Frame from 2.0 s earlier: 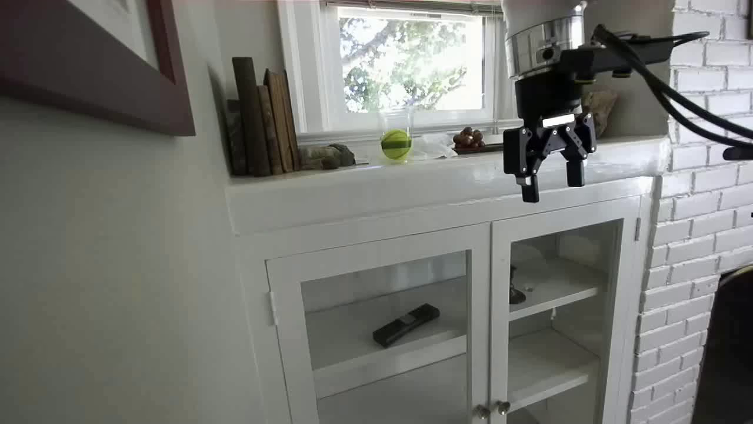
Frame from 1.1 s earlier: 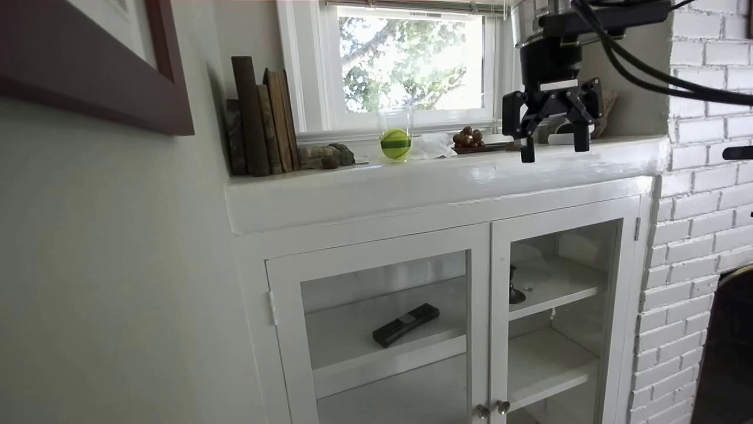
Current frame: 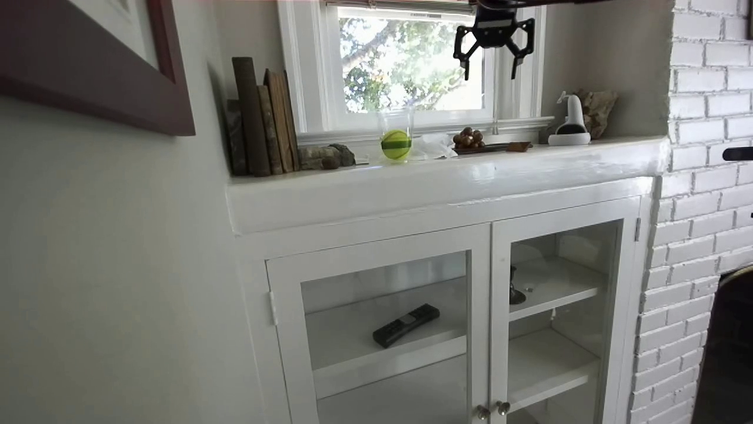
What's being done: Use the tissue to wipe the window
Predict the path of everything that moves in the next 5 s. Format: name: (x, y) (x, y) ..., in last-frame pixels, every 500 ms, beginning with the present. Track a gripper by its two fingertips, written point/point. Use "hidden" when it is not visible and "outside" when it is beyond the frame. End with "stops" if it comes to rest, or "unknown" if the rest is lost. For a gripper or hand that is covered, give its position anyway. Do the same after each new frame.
white tissue: (425, 146) (425, 146) (425, 146) (425, 146) (425, 146) (425, 146) (425, 146) (424, 146) (411, 144) (405, 137) (405, 113)
gripper: (511, 78)/(469, 80) (461, 82)/(424, 75) (453, 109)/(418, 103) (451, 128)/(415, 124) (451, 129)/(415, 126) (445, 130)/(411, 125) (436, 140)/(403, 133) (424, 148)/(402, 143) (411, 147)/(406, 146) (404, 136)/(403, 136) (404, 104)/(404, 104)

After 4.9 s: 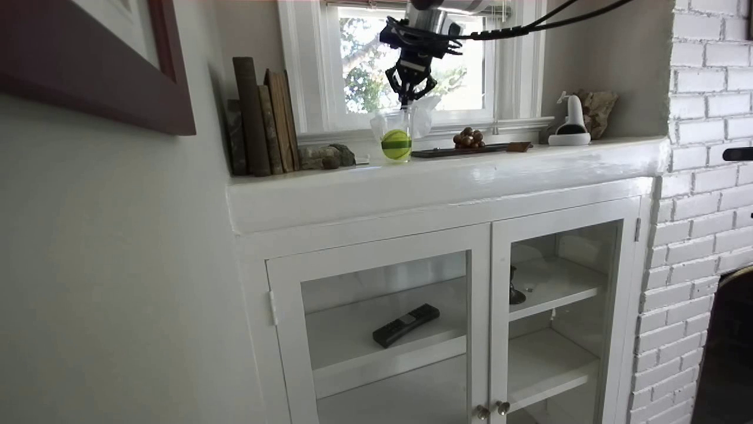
white tissue: (405, 120) (407, 94) (401, 83) (394, 74) (388, 73) (381, 75) (362, 73) (351, 71) (378, 62) (420, 67) (426, 77)
gripper: (403, 112)/(403, 112) (405, 82)/(405, 81) (391, 46)/(391, 45) (391, 47)/(390, 47) (391, 55)/(390, 55) (380, 54)/(380, 54) (358, 49)/(358, 49) (347, 49)/(347, 49) (374, 38)/(373, 38) (421, 45)/(421, 45) (423, 54)/(423, 54)

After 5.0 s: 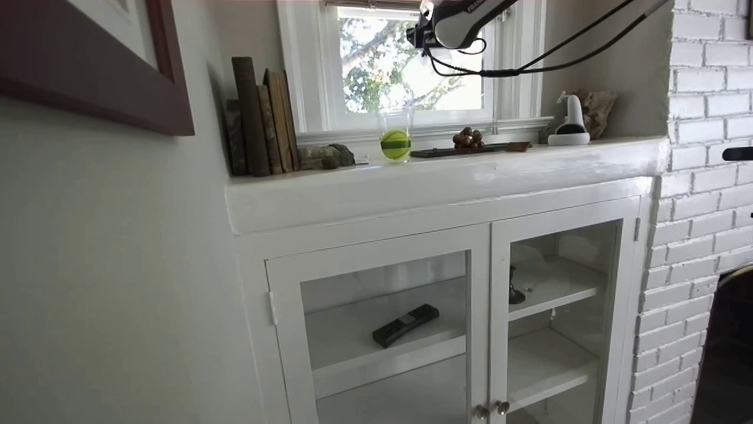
white tissue: (426, 77) (392, 80) (358, 83) (362, 85) (390, 86) (418, 86) (406, 93) (377, 97) (360, 101) (371, 106) (399, 101)
gripper: (423, 54)/(423, 54) (418, 55)/(417, 55) (353, 60)/(352, 60) (347, 69)/(347, 69) (381, 68)/(381, 68) (418, 62)/(418, 62) (407, 70)/(406, 70) (375, 76)/(375, 76) (346, 77)/(346, 77) (369, 86)/(368, 86) (398, 79)/(397, 79)

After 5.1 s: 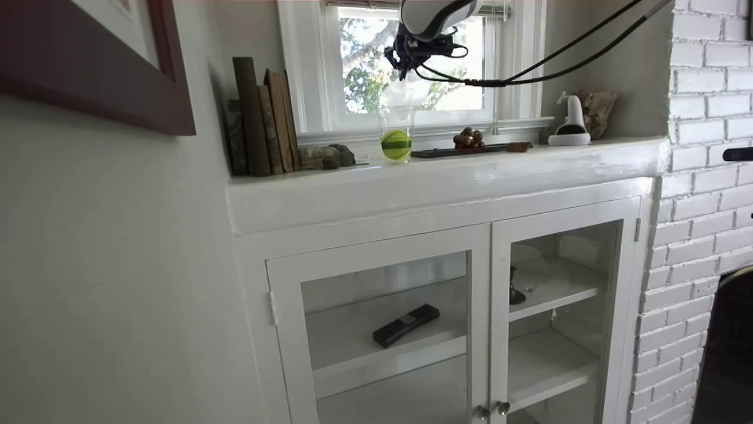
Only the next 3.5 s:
white tissue: (402, 100) (395, 96) (371, 99) (379, 107) (385, 121) (390, 139) (399, 147) (399, 148)
gripper: (402, 78)/(401, 78) (389, 75)/(389, 75) (365, 84)/(365, 84) (378, 92)/(378, 92) (383, 108)/(382, 108) (390, 132)/(389, 132) (400, 147)/(399, 147) (412, 142)/(396, 140)

